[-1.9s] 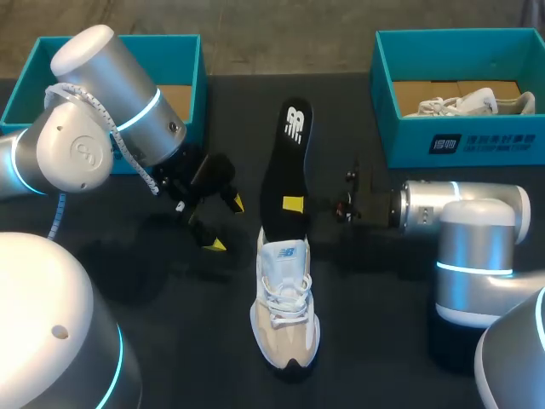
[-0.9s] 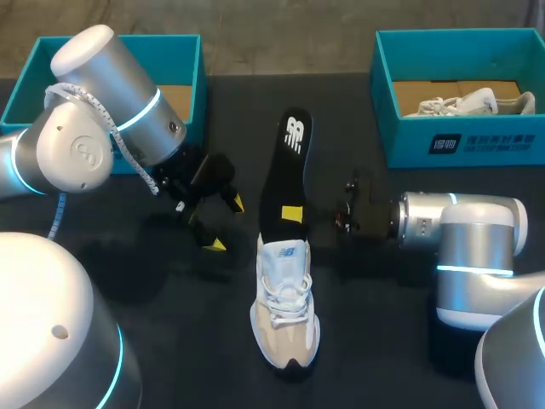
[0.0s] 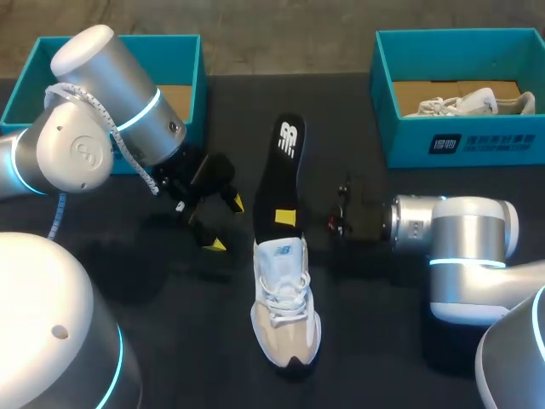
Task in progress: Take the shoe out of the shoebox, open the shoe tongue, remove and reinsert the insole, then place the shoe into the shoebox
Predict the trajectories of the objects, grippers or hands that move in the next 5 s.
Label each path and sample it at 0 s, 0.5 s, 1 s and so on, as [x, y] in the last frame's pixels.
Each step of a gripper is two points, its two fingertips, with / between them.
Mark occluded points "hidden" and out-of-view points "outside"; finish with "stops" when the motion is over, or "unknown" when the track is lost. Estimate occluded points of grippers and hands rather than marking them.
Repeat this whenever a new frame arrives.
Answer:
black insole: [278, 200] [281, 204] [281, 206] [282, 211] [282, 215] [282, 217] [281, 219] [281, 222] [281, 226] [280, 230] [280, 232]
robot's right gripper: [275, 216]/[275, 216] [279, 220]/[279, 220] [278, 222]/[279, 222] [280, 227]/[280, 227] [280, 232]/[280, 232] [280, 235]/[281, 235] [282, 239]/[283, 239] [279, 241]/[279, 241] [277, 246]/[277, 246] [278, 252]/[278, 252] [279, 253]/[279, 253]

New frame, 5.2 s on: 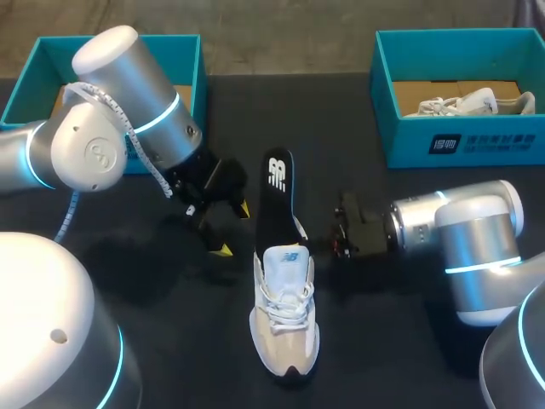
black insole: [280, 233] [279, 232] [278, 231] [278, 230] [279, 229] [279, 229] [279, 229] [279, 228] [280, 231] [280, 239] [279, 245]
robot's right gripper: [279, 254]/[279, 254] [279, 253]/[279, 252] [277, 251]/[277, 250] [277, 251]/[277, 248] [275, 246]/[275, 241] [273, 236]/[274, 231] [270, 229]/[271, 226] [269, 225]/[269, 224] [271, 230]/[271, 229] [271, 238]/[271, 238] [271, 247]/[271, 247]

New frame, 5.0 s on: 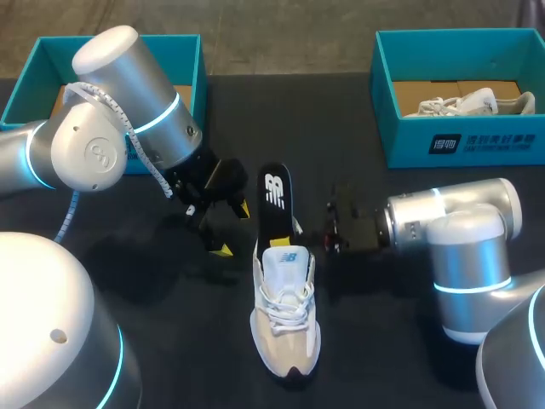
black insole: [279, 245] [280, 248] [281, 247] [281, 247] [282, 249] [283, 251] [283, 256] [283, 262] [284, 266] [284, 269] [284, 272]
robot's right gripper: [271, 247]/[271, 247] [270, 250]/[271, 250] [268, 246]/[269, 243] [265, 236]/[266, 233] [267, 228]/[268, 227] [268, 233]/[268, 232] [268, 248]/[268, 247] [267, 250]/[268, 248] [268, 239]/[269, 237] [267, 229]/[268, 226] [265, 229]/[266, 228]

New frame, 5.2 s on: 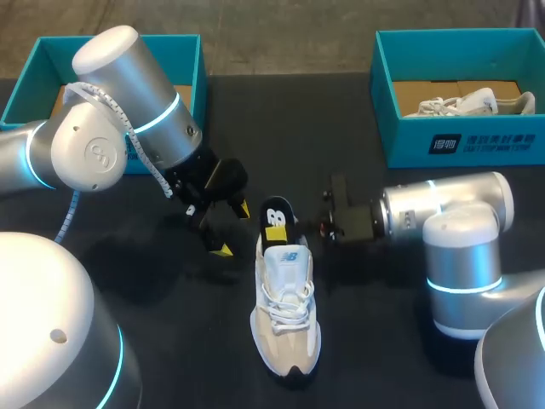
black insole: [284, 273] [284, 280] [284, 283] [284, 285] [284, 286] [284, 289] [285, 292] stops
robot's right gripper: [266, 234]/[267, 234] [266, 247]/[267, 246] [267, 243]/[269, 241] [271, 233]/[271, 232] [270, 237]/[271, 236] [270, 248]/[271, 248] [269, 242]/[272, 241] [274, 236]/[277, 235] [274, 242]/[275, 242] [275, 248]/[275, 248] [271, 237]/[275, 236]

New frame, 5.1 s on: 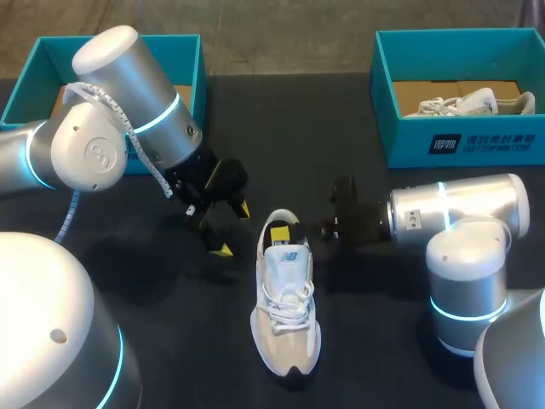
robot's left gripper: [243, 220]/[228, 254] [243, 220]/[228, 254] [243, 220]/[228, 254] [243, 220]/[228, 254] [243, 220]/[228, 254] [243, 220]/[228, 254] [243, 220]/[228, 254] [243, 220]/[228, 254] [243, 220]/[228, 254] [240, 218]/[225, 252] [215, 200]/[192, 233]
robot's right gripper: [271, 236]/[275, 235] [276, 236]/[281, 235] [282, 230]/[288, 228] [274, 233]/[276, 233] [273, 239]/[273, 239] [270, 229]/[276, 227] [272, 223]/[280, 220] [295, 218]/[305, 215] [308, 219]/[333, 212] [312, 216]/[340, 210] [298, 217]/[333, 211]

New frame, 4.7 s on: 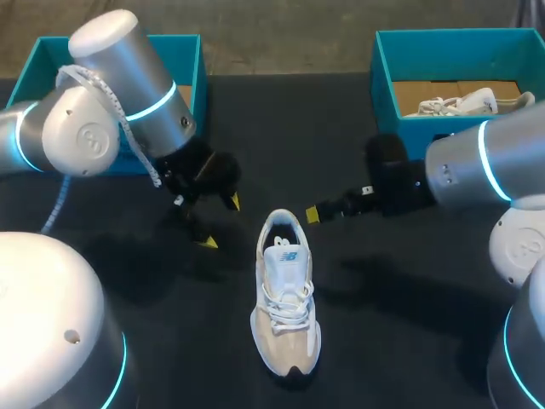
robot's left gripper: [232, 212]/[213, 245] [202, 192]/[177, 224] [196, 182]/[170, 215] [173, 161]/[140, 189] [156, 151]/[119, 176] stops
robot's right gripper: [309, 217]/[340, 211] [289, 217]/[326, 213] [275, 217]/[317, 212] [251, 221]/[293, 217] [259, 225]/[270, 223] [272, 227]/[272, 227] [281, 232]/[281, 232] [283, 233]/[283, 233] [284, 248]/[284, 248] [282, 243]/[282, 243] [283, 251]/[283, 251]

